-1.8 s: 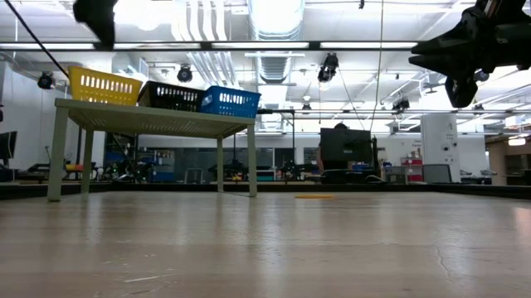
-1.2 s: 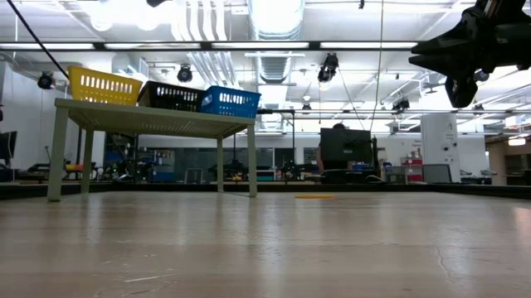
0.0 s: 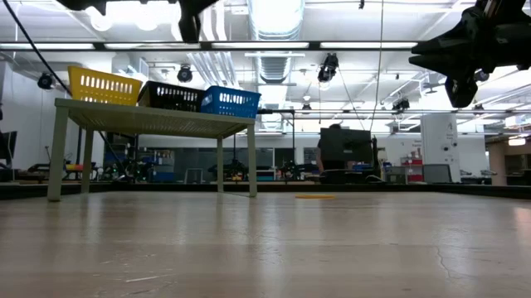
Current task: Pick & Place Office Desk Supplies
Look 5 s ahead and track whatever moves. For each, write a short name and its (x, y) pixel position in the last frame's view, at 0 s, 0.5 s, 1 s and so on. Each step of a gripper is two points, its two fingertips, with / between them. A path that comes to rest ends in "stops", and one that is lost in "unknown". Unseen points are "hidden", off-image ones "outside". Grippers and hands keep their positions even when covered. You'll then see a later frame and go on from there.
robot's left gripper: outside outside outside outside outside outside outside (111, 6)/outside (115, 28)/(98, 9) (115, 27)/(97, 7) (116, 36)/(99, 17)

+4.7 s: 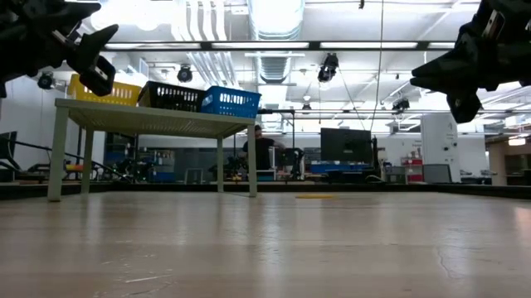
robot's left gripper: (115, 28)/(98, 9) (116, 43)/(99, 24) (117, 43)/(100, 25) (117, 41)/(100, 22) (117, 41)/(100, 23) (117, 41)/(100, 23) outside outside outside outside outside

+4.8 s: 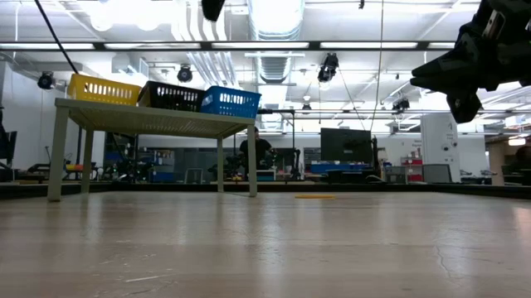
robot's left gripper: outside outside (314, 10)/(329, 5) (333, 87)/(347, 84) (337, 134)/(351, 133) (341, 158)/(355, 155) (336, 189)/(349, 185) (329, 175)/(341, 174) (315, 184)/(328, 184) (311, 194)/(323, 193) (320, 195)/(321, 195)

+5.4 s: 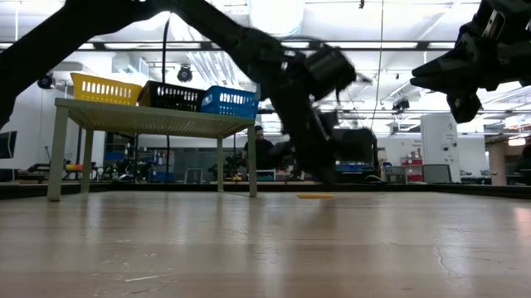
orange rubber band: (315, 197) (315, 197) (315, 197) (315, 197) (315, 197) (315, 197) (316, 193) (318, 183) (322, 155) (330, 111) (334, 89)
robot's left gripper: (331, 186)/(332, 186) (332, 145)/(333, 145) (314, 168)/(328, 166) (304, 186)/(325, 183) (307, 191)/(326, 189) (312, 197)/(326, 196) (322, 196)/(322, 196) (327, 166)/(327, 166) (330, 119)/(330, 119) (325, 64)/(325, 64) (326, 44)/(326, 44)

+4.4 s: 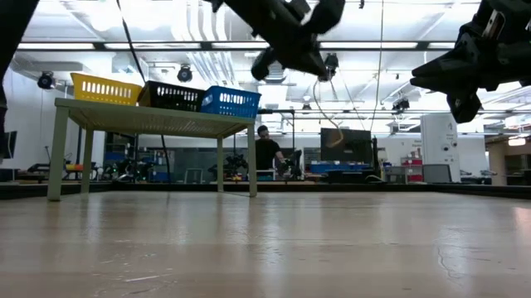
orange rubber band: (329, 115) (333, 94) (325, 61) (274, 53) (202, 47) (149, 49) (127, 51) (108, 67) (102, 80) hidden hidden
robot's left gripper: (327, 73)/(327, 73) (325, 48)/(325, 48) (322, 14)/(322, 14) (278, 8)/(278, 8) (201, 2)/(201, 2) (146, 12)/(146, 12) (133, 11)/(133, 11) (115, 23)/(115, 23) (101, 51)/(102, 51) (94, 58)/(107, 55) (97, 58)/(113, 53)

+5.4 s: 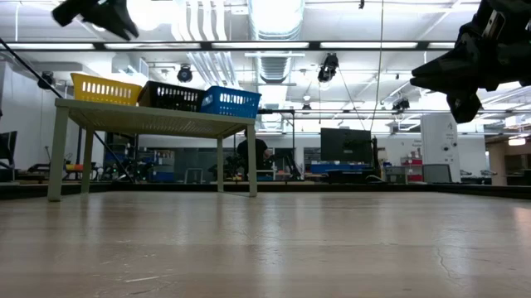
yellow plastic basket: (105, 90) (105, 90) (105, 90) (105, 90) (105, 90) (105, 90) (102, 89) (99, 87) (92, 89) (86, 92) (86, 92)
robot's left gripper: (128, 42)/(136, 38) (162, 9)/(162, 8) outside outside outside (121, 11)/(120, 11) (126, 30)/(126, 29) (138, 56)/(138, 56) (137, 49)/(137, 48) (131, 28)/(131, 27) (126, 13)/(126, 13)

